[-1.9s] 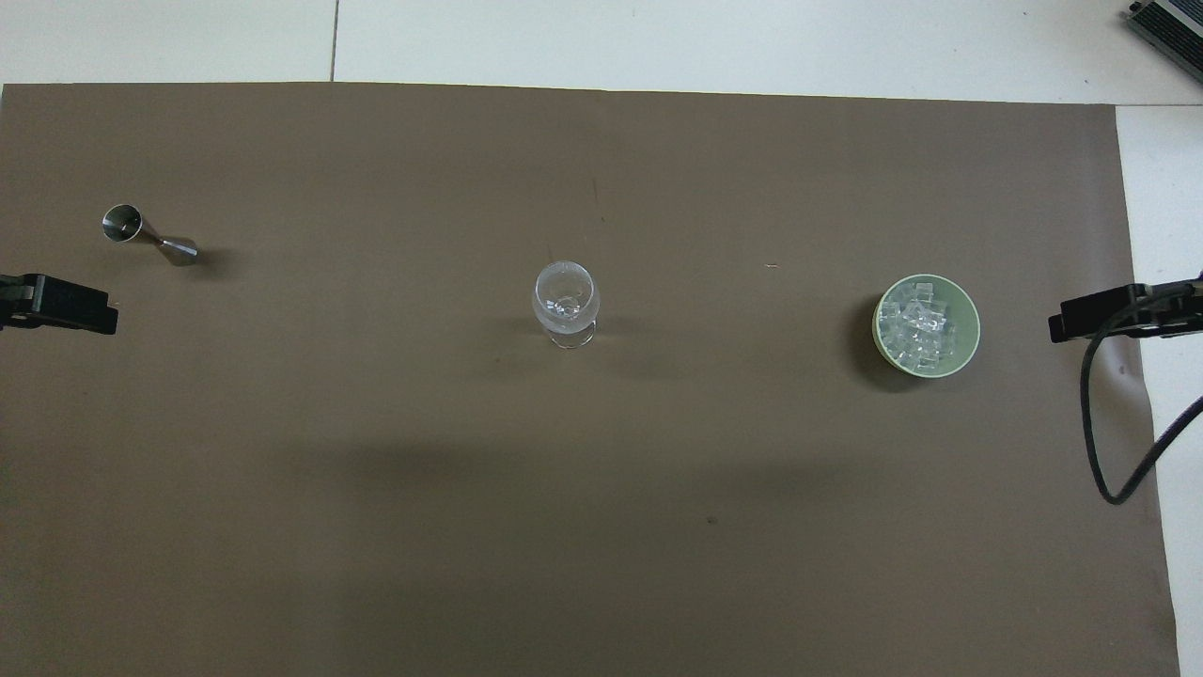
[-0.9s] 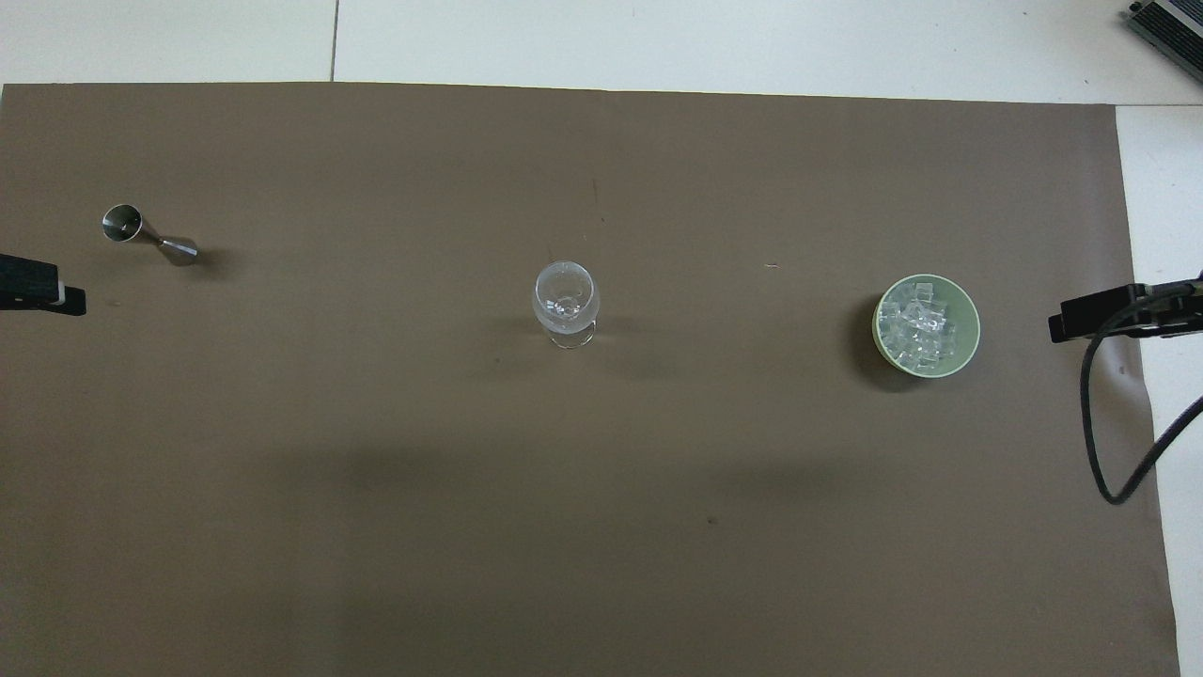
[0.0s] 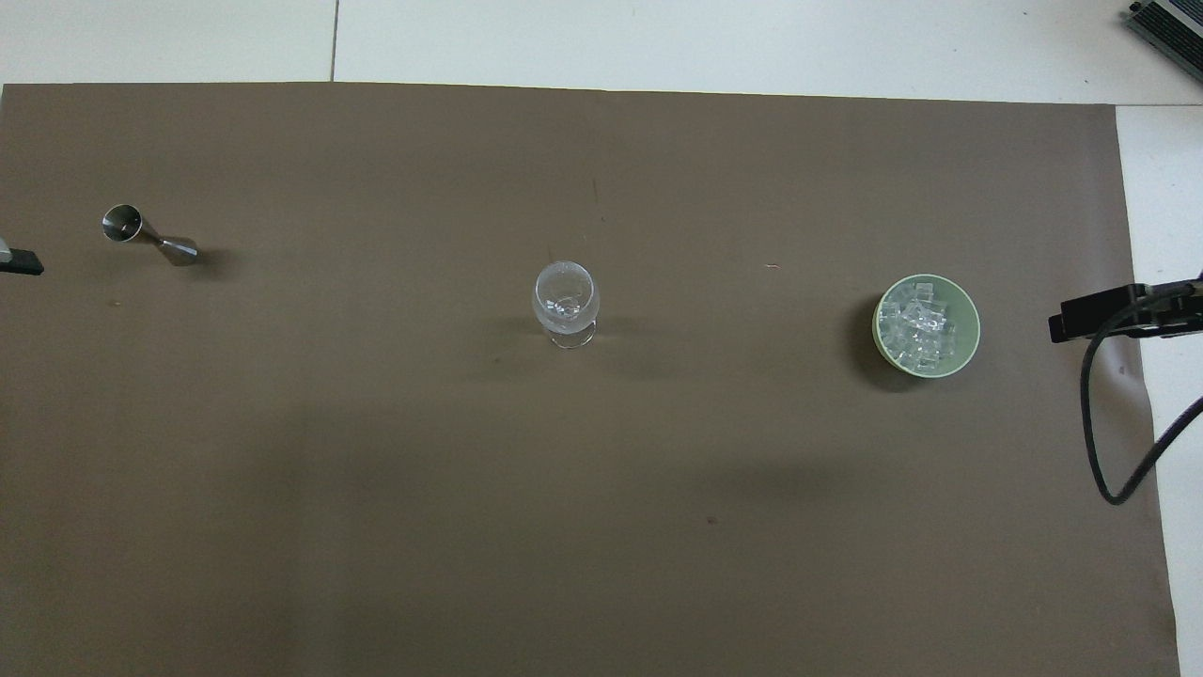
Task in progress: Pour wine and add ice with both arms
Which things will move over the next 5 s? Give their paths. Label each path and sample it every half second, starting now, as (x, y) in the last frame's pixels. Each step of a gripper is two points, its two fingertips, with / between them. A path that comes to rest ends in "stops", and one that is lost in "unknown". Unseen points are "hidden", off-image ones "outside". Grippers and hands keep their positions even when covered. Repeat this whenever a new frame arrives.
robot's left gripper: (30, 263)/outside (6, 271)/outside (6, 274)/outside (0, 275)/outside outside outside/(7, 340) outside/(10, 338) outside/(14, 341) (18, 259)/(51, 330) (37, 259)/(76, 323) (71, 260)/(111, 317)

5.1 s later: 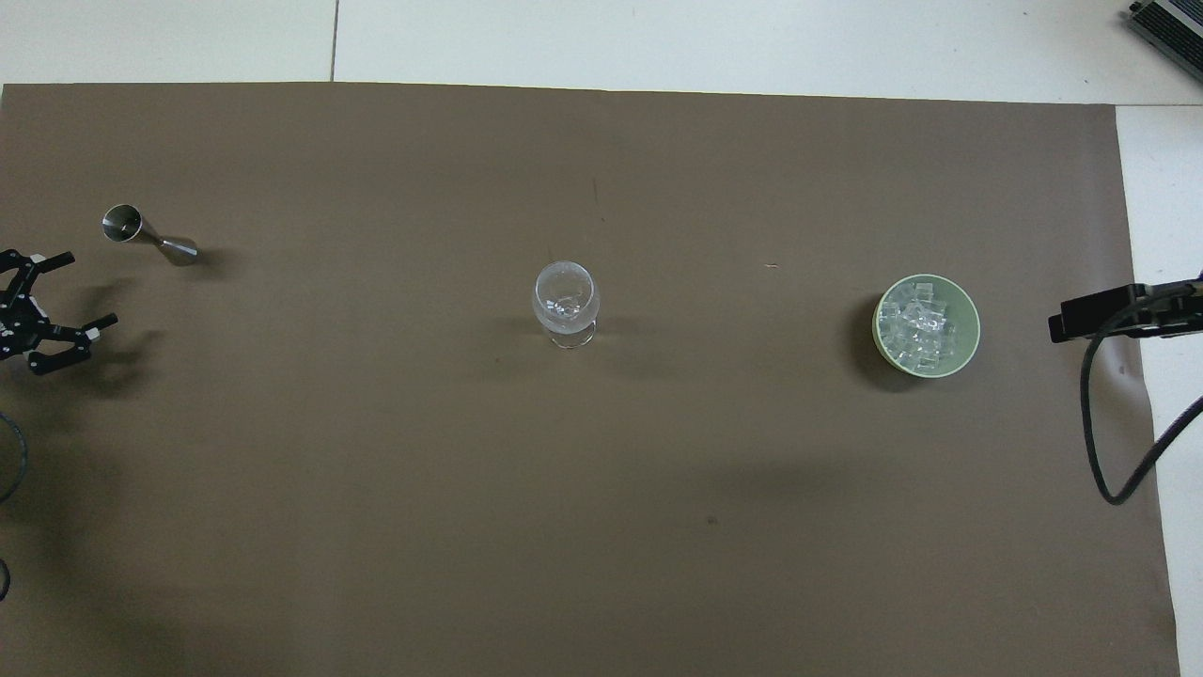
robot's left gripper: (70, 258)/(111, 315) (64, 241)/(110, 294) (91, 227)/(137, 279) (98, 227)/(146, 273) (93, 230)/(143, 271) (100, 227)/(150, 270) (102, 226)/(154, 271) (100, 223)/(152, 269) (111, 221)/(162, 267) (120, 222)/(170, 268) (122, 223)/(171, 267)

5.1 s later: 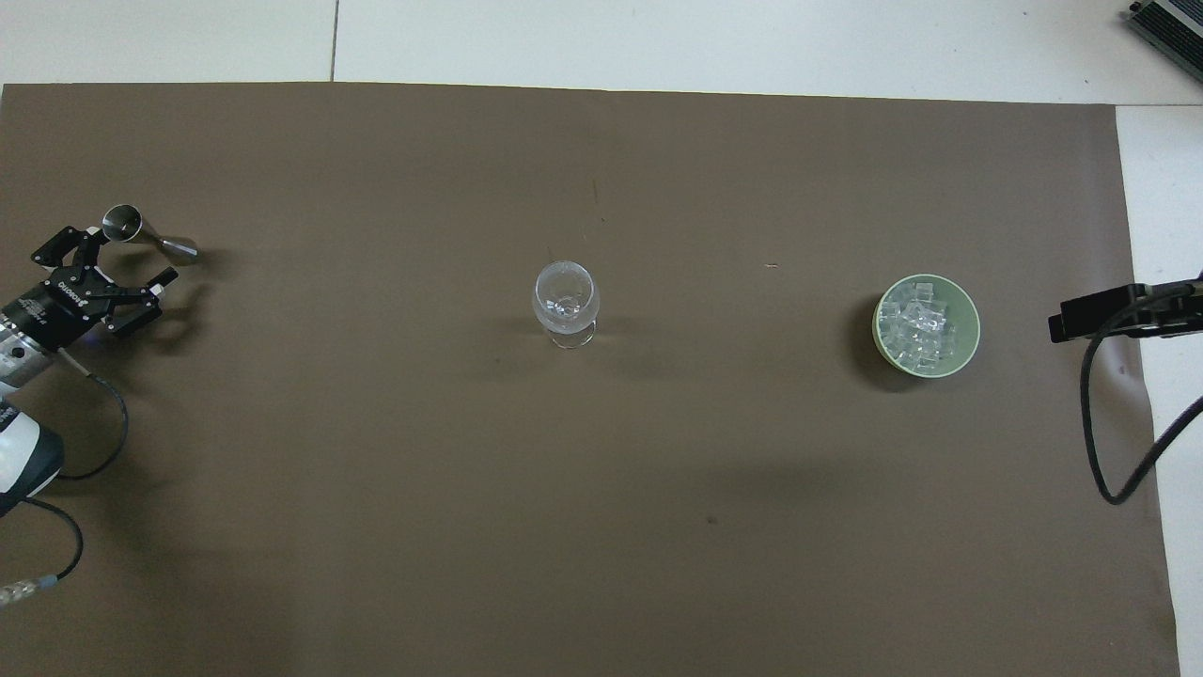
robot's left gripper: (122, 223)/(170, 267) (131, 220)/(179, 264) (135, 220)/(181, 262) (138, 220)/(179, 256) (142, 222)/(179, 254) (144, 223)/(178, 252) (143, 224)/(174, 250) (143, 222)/(173, 247) (143, 220)/(172, 243) (147, 222)/(171, 242) (152, 225)/(172, 242)

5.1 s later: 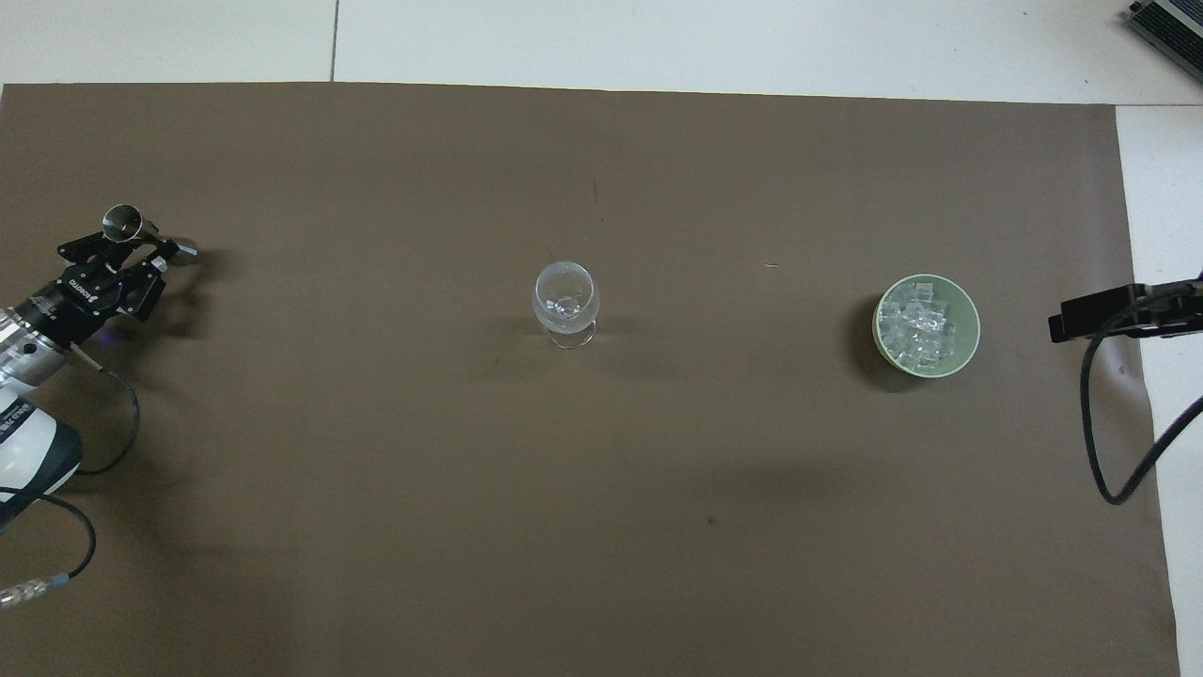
steel jigger: (150, 235) (150, 235) (150, 235) (150, 235) (150, 235) (150, 235) (148, 233) (143, 220) (149, 211) (182, 202) (201, 194)
robot's left gripper: (152, 225)/(172, 242) (155, 226)/(171, 240) (157, 228)/(170, 239) (157, 228)/(168, 238) (156, 228)/(168, 237) (156, 228)/(168, 237) (153, 226)/(164, 235) (149, 211)/(161, 220) (163, 198)/(175, 208) (184, 193)/(197, 204) (231, 182)/(245, 193)

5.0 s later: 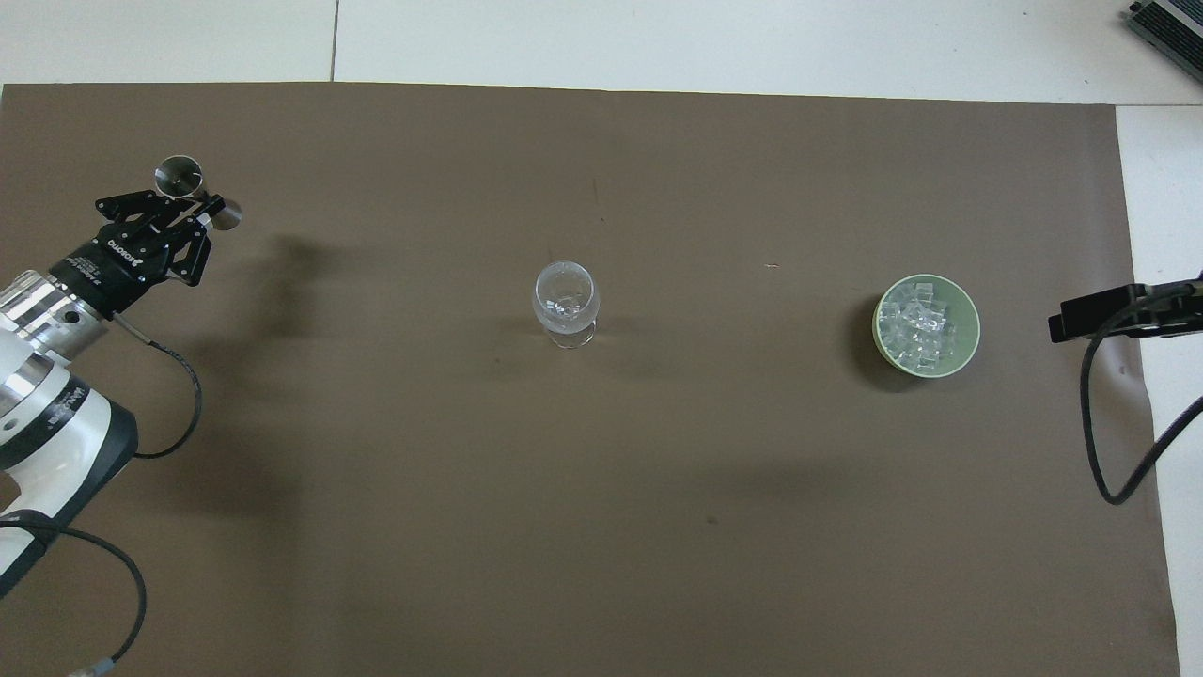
steel jigger: (199, 194) (256, 190) (354, 196) (416, 203) (448, 208) (473, 216) (489, 225) (500, 233) (509, 243) (517, 247) (517, 249)
robot's left gripper: (229, 182)/(243, 193) (297, 183)/(311, 194) (361, 190)/(375, 202) (413, 197)/(427, 209) (445, 201)/(459, 214) (469, 210)/(482, 224) (480, 213)/(492, 228) (491, 221)/(502, 236) (496, 227)/(506, 243) stops

